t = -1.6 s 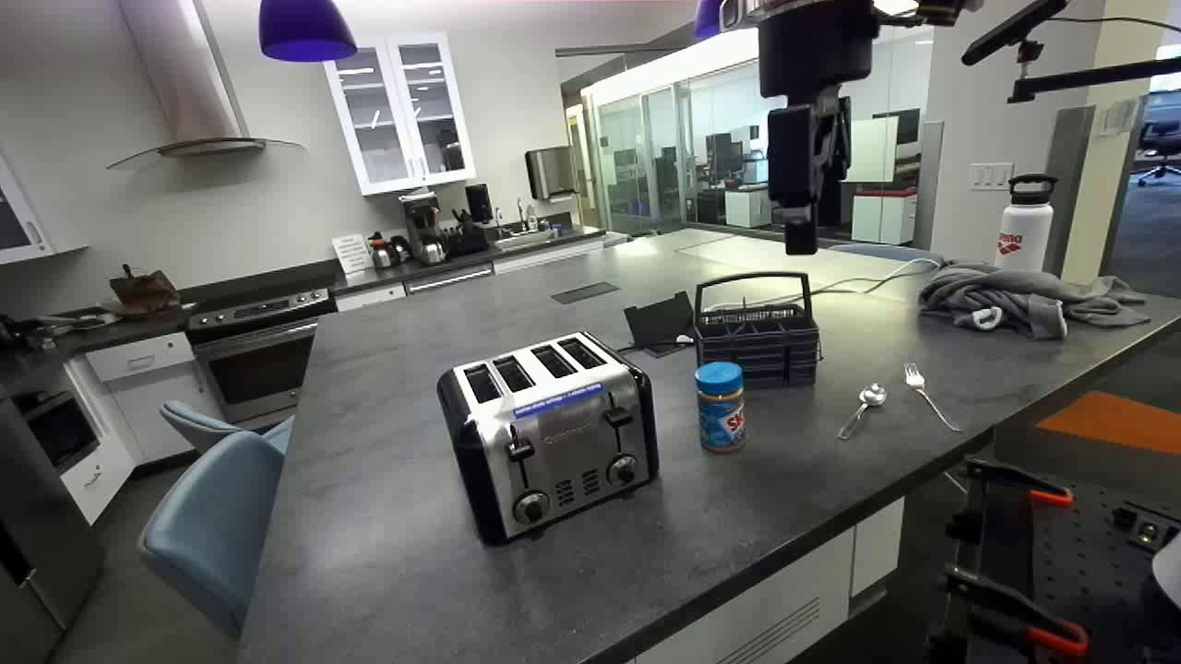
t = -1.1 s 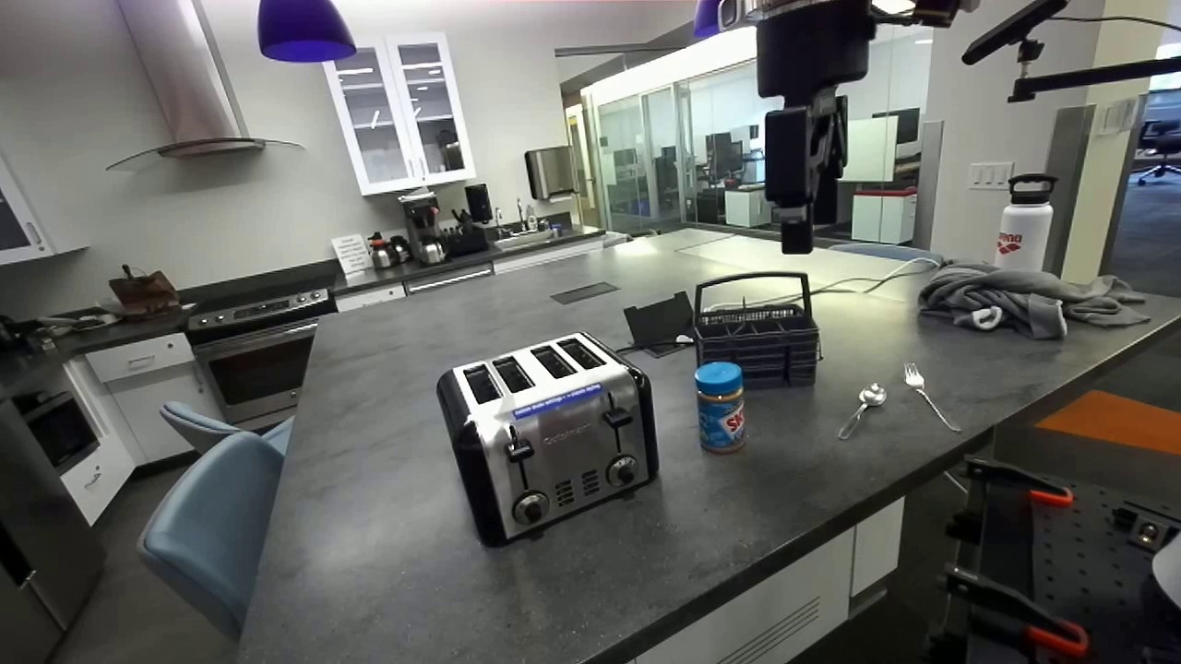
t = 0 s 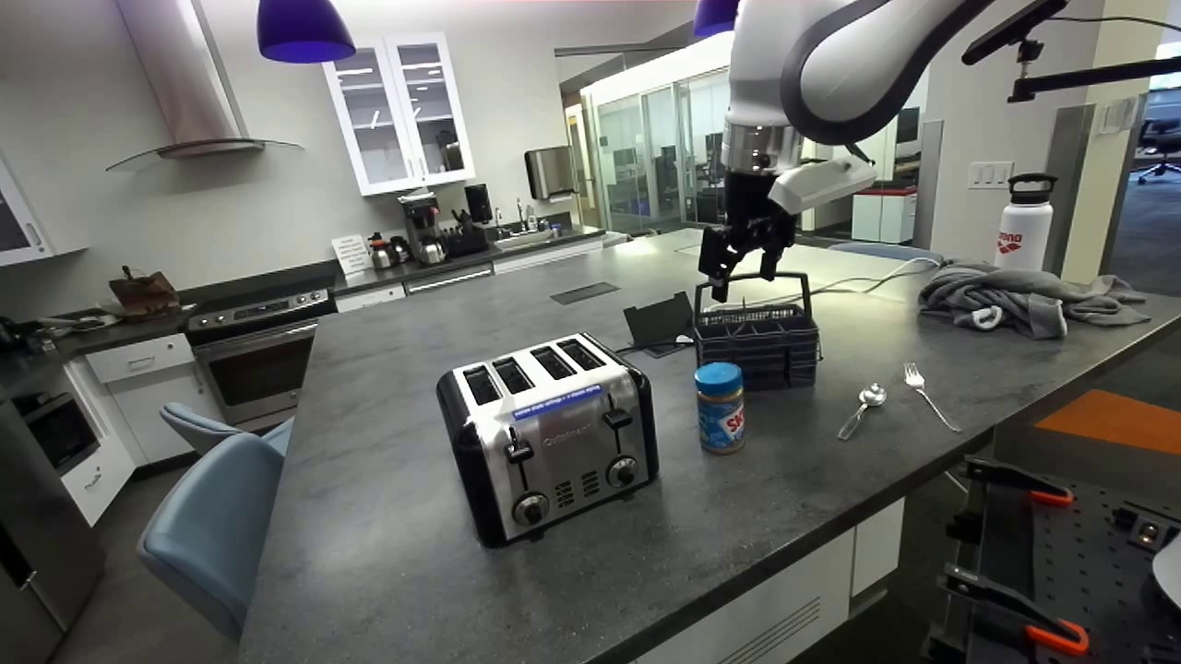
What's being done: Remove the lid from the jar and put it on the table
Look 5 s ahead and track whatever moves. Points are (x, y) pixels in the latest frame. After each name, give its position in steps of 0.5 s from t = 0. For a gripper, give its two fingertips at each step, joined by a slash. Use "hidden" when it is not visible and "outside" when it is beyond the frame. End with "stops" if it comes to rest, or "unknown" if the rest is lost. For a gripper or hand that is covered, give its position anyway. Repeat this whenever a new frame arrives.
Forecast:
gripper: (763, 279)/(720, 299) (770, 308)/(724, 324) (765, 319)/(716, 332) (751, 344)/(701, 354) (741, 359)/(690, 366) (746, 363)/(695, 372) (745, 368)/(694, 378) (742, 372)/(691, 383) stops

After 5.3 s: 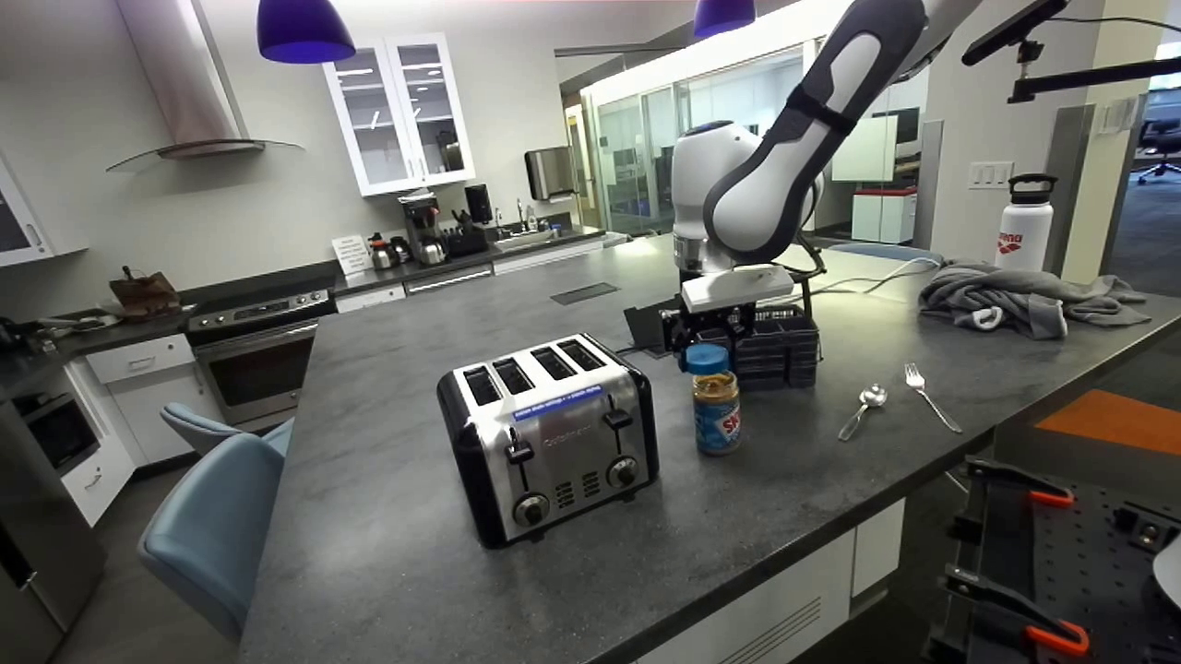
blue jar lid: (707, 358) (738, 326) (812, 313) (841, 345) (837, 370) (827, 391) (831, 407) (841, 425) (846, 438) (843, 446) (840, 453)
gripper: (727, 360)/(685, 368) (752, 325)/(708, 336) (835, 308)/(786, 319) (878, 349)/(827, 361) (848, 381)/(801, 390) (850, 392)/(803, 401) (848, 403)/(805, 418) (858, 419)/(819, 439) (866, 430)/(830, 450) (865, 442)/(831, 461) (858, 444)/(817, 466)

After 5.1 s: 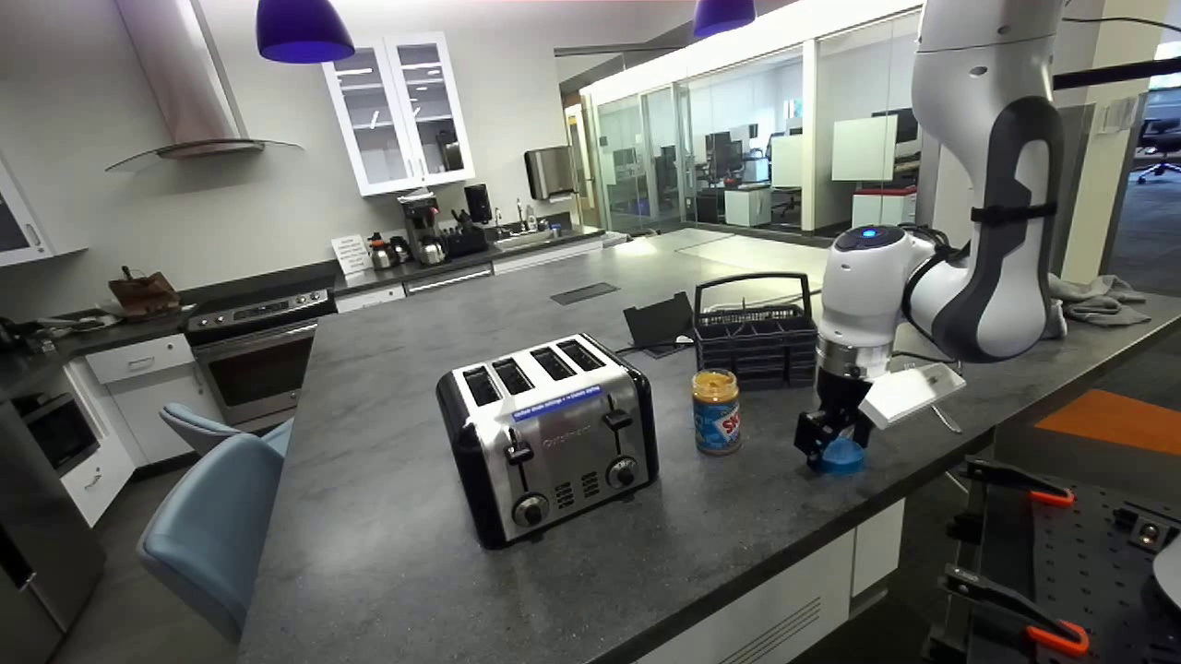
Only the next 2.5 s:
gripper: (856, 444)/(815, 466) (856, 440)/(814, 461) (836, 426)/(792, 444) (837, 432)/(789, 450) (836, 396)/(786, 415) (861, 273)/(808, 293)

